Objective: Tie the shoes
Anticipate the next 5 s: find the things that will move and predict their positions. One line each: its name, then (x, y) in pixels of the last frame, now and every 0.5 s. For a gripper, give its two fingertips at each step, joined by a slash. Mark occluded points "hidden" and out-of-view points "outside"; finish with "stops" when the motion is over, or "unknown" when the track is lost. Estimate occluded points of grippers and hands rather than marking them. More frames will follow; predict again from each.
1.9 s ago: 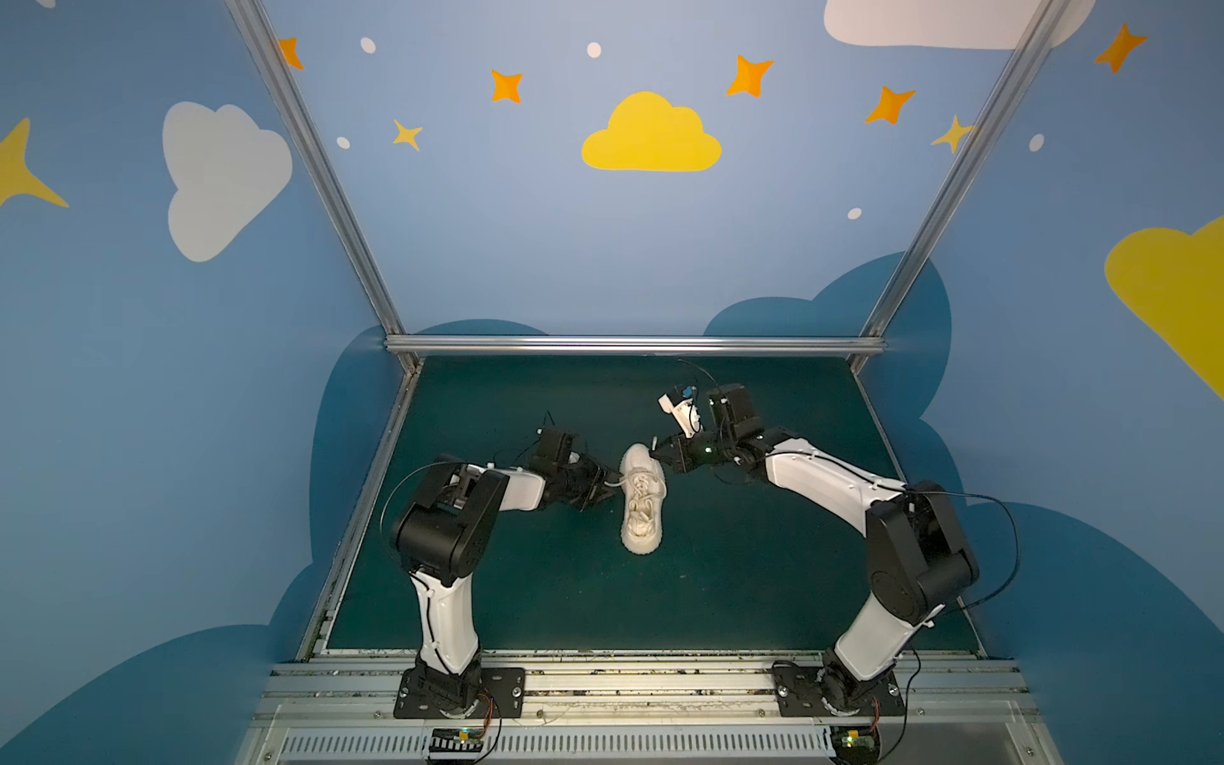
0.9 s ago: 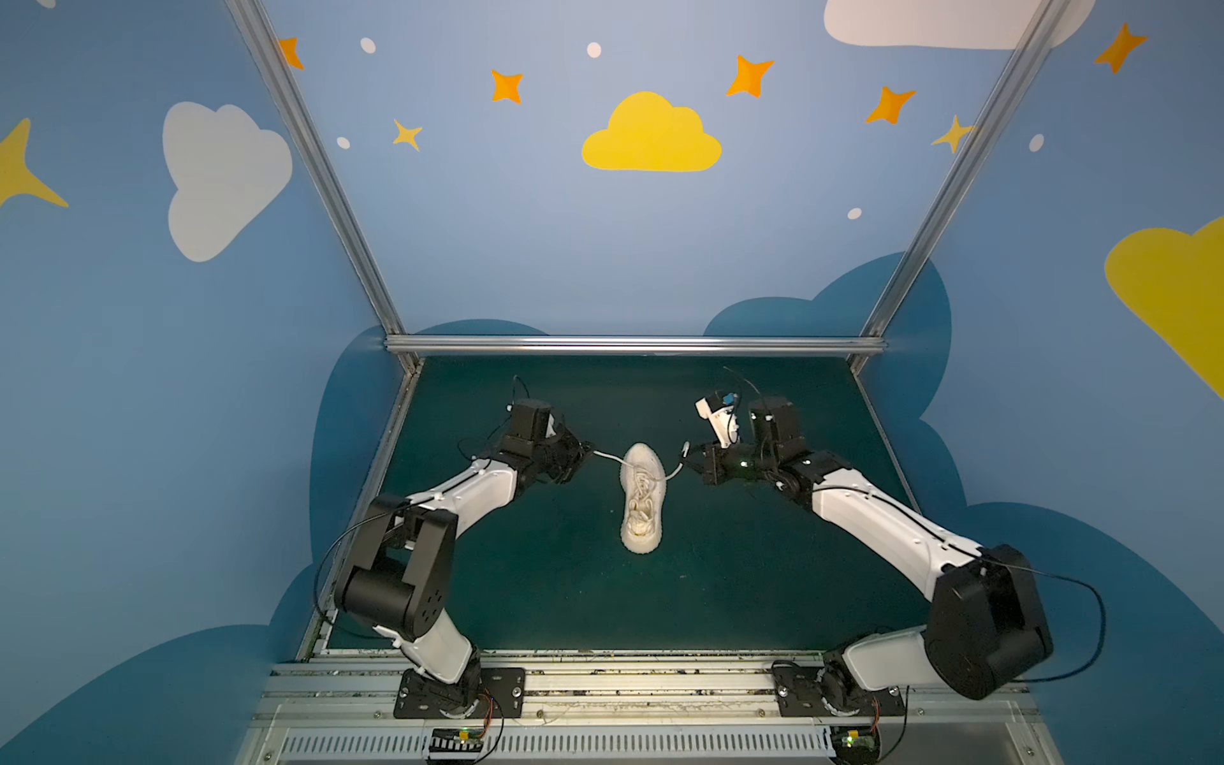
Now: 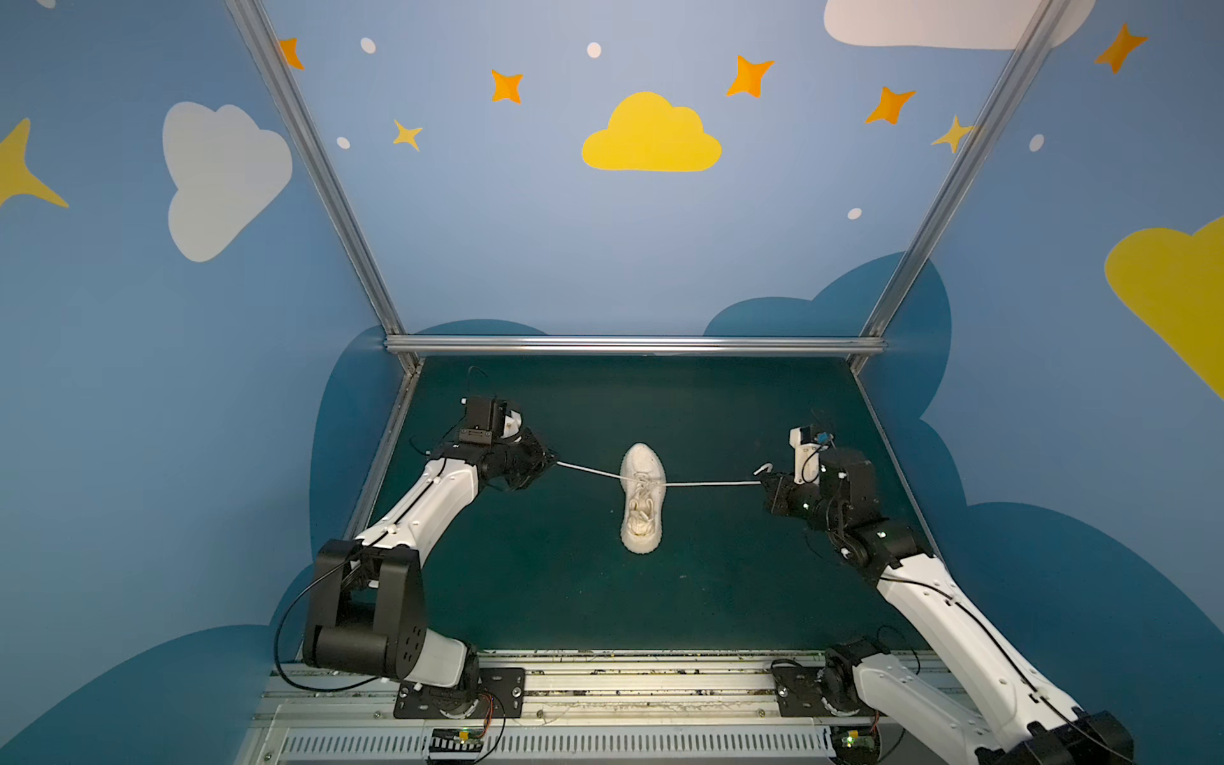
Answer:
white shoelace: (648, 484) (647, 489) (648, 492) (648, 494) (647, 495) (643, 493) (636, 491) (627, 490) (621, 490) (631, 491) (633, 490)
left gripper: (555, 463)/(555, 459) (534, 461)/(534, 457) (520, 472)/(520, 469) (505, 479)/(505, 475) (507, 488)/(507, 484) (525, 488)/(525, 484) (536, 488)/(536, 484) stops
right gripper: (763, 484)/(763, 480) (773, 498)/(773, 494) (780, 509)/(780, 505) (784, 513)/(784, 509) (780, 509)/(780, 505) (752, 483)/(752, 479) (706, 458)/(706, 454) (649, 450)/(648, 446) (612, 461)/(610, 457) (663, 466)/(661, 462) (677, 467)/(675, 463)

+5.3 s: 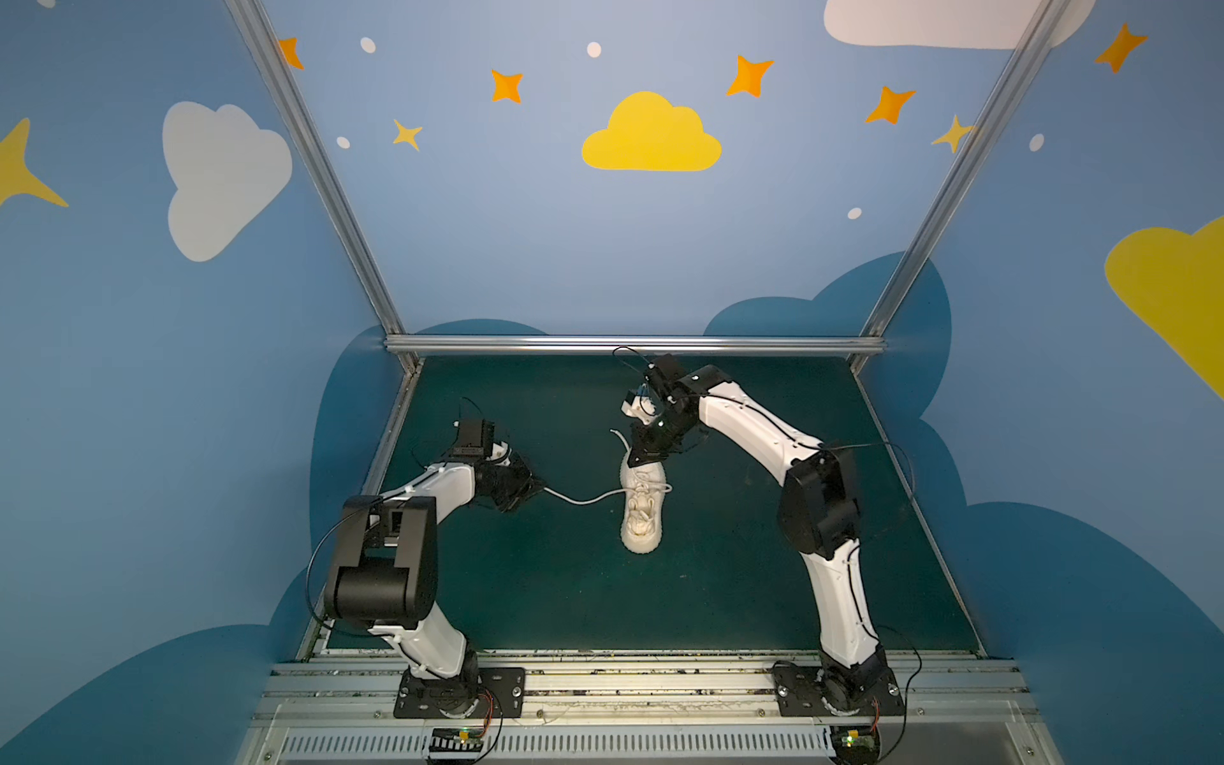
left gripper: (543, 488)/(543, 484) (565, 472)/(564, 465) (587, 455)/(586, 446) (603, 445)/(602, 434) (606, 426)/(606, 420) (599, 413)/(599, 409) (586, 415)/(586, 411) (574, 423)/(574, 419) (567, 433)/(567, 429) (564, 444)/(564, 441) (563, 453)/(563, 449)
right gripper: (631, 465)/(629, 461) (624, 468)/(622, 464) (616, 471)/(614, 467) (614, 470)/(612, 467) (620, 464)/(619, 460) (649, 462)/(646, 458) (667, 474)/(663, 471) (667, 492)/(662, 489) (663, 503)/(659, 499) stops

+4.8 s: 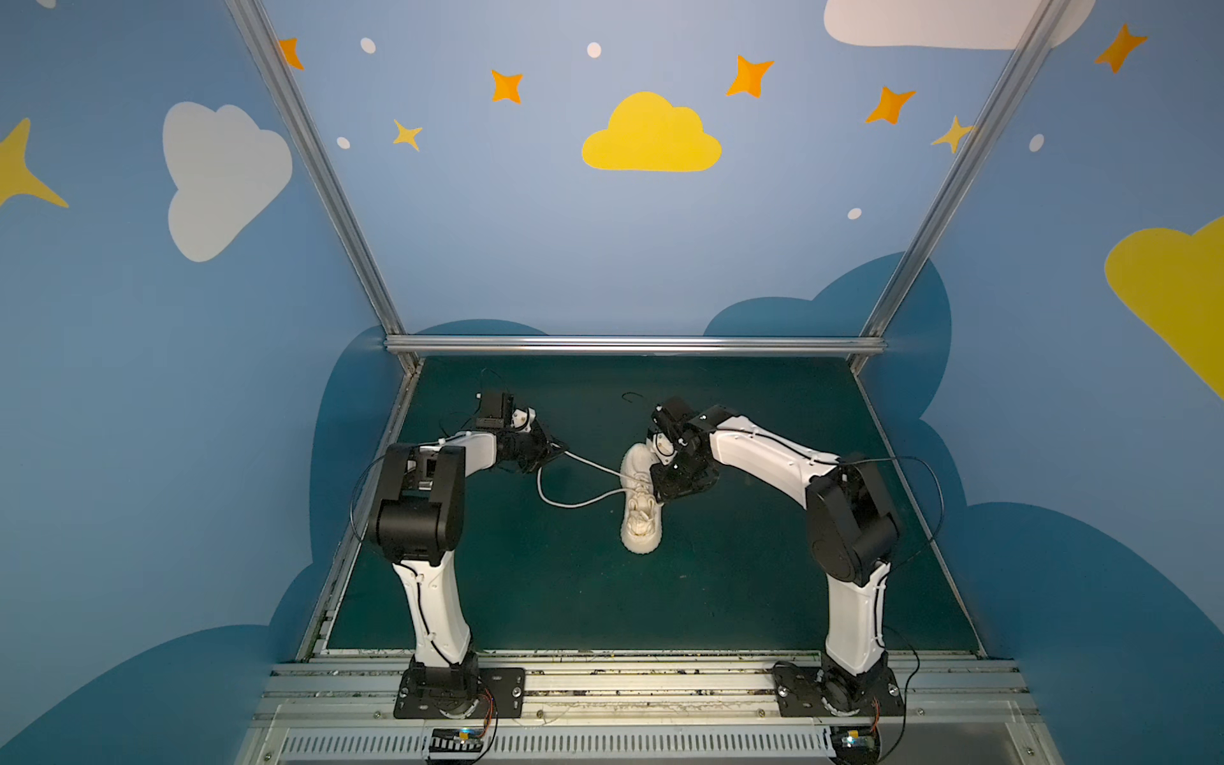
left gripper: (562, 451)/(562, 448) (564, 455)/(564, 451) (565, 458)/(565, 454) (566, 461)/(566, 457) (566, 464)/(570, 457) (566, 468)/(575, 457) (564, 470)/(578, 455) (562, 451)/(574, 440) (599, 497)/(608, 484) (599, 512)/(611, 498) (594, 521)/(607, 504)
right gripper: (660, 501)/(656, 497) (659, 499)/(655, 495) (659, 497)/(655, 493) (658, 495)/(654, 492) (660, 494)/(656, 491) (661, 494)/(658, 490) (662, 492)/(658, 488) (665, 486)/(660, 480) (683, 488)/(679, 480) stops

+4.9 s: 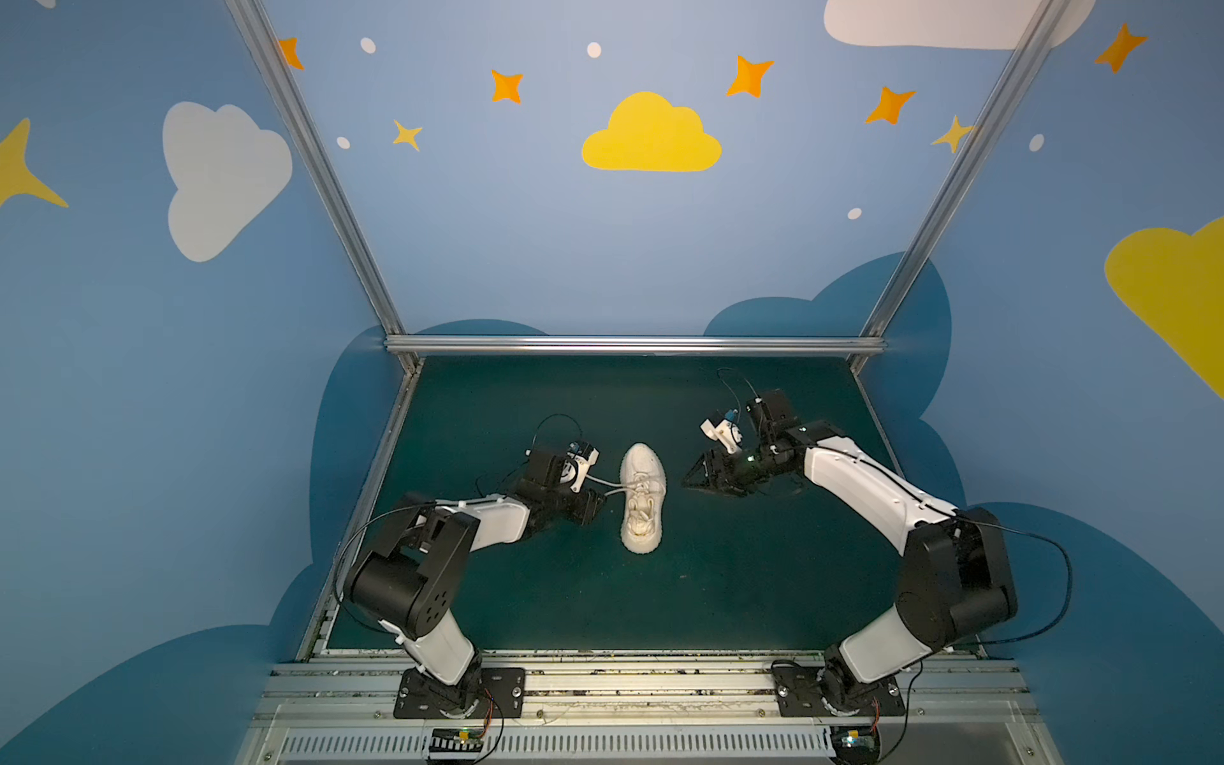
left gripper: (593, 520)/(606, 503) (601, 525)/(611, 508) (604, 529)/(612, 515) (615, 507)/(621, 497) (626, 488)/(631, 481) (637, 476)/(640, 470) (641, 472)/(643, 467) (637, 477)/(640, 469) (629, 485)/(635, 475) (627, 495)/(637, 482) (626, 497)/(637, 482)
right gripper: (685, 488)/(681, 480) (688, 488)/(684, 480) (690, 488)/(686, 480) (690, 488)/(687, 480) (673, 481)/(669, 474) (652, 473)/(646, 466) stops

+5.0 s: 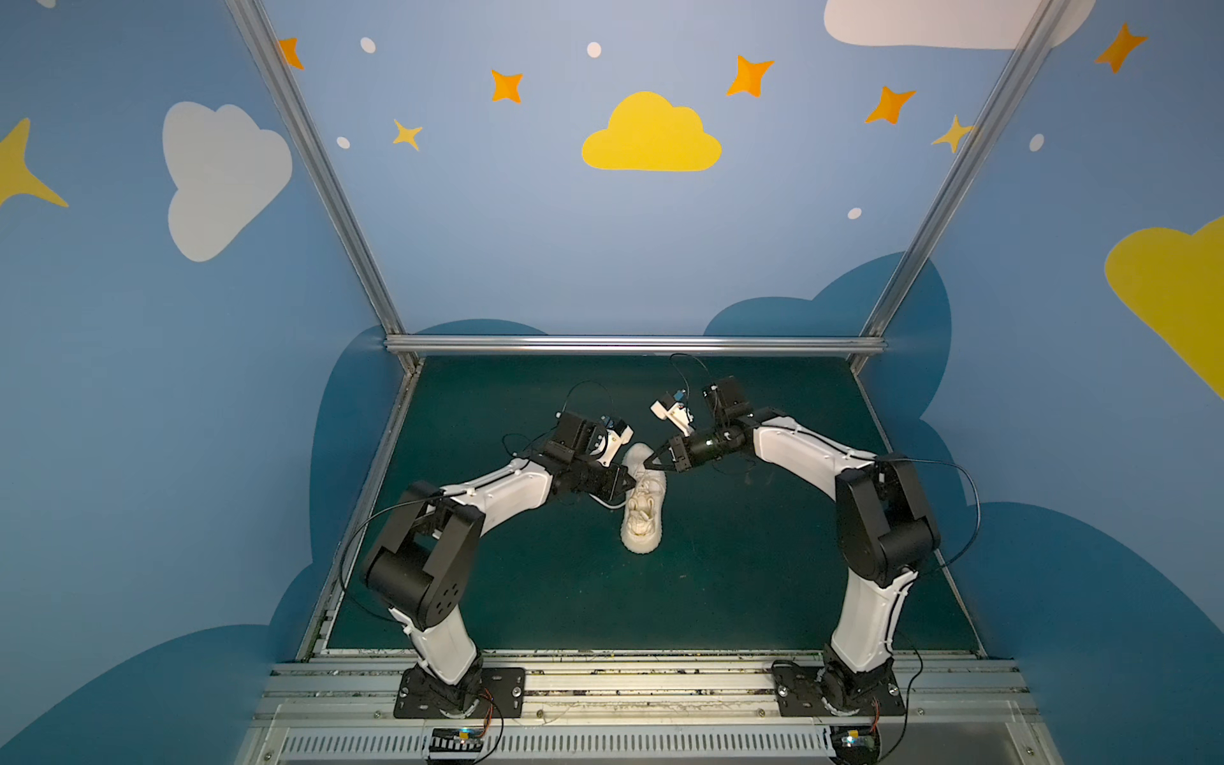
left gripper: (625, 497)/(637, 482) (629, 492)/(638, 479) (633, 486)/(639, 477) (637, 480)/(641, 474) (629, 477)/(633, 471) (616, 484)/(623, 477) (604, 491)/(614, 483) stops

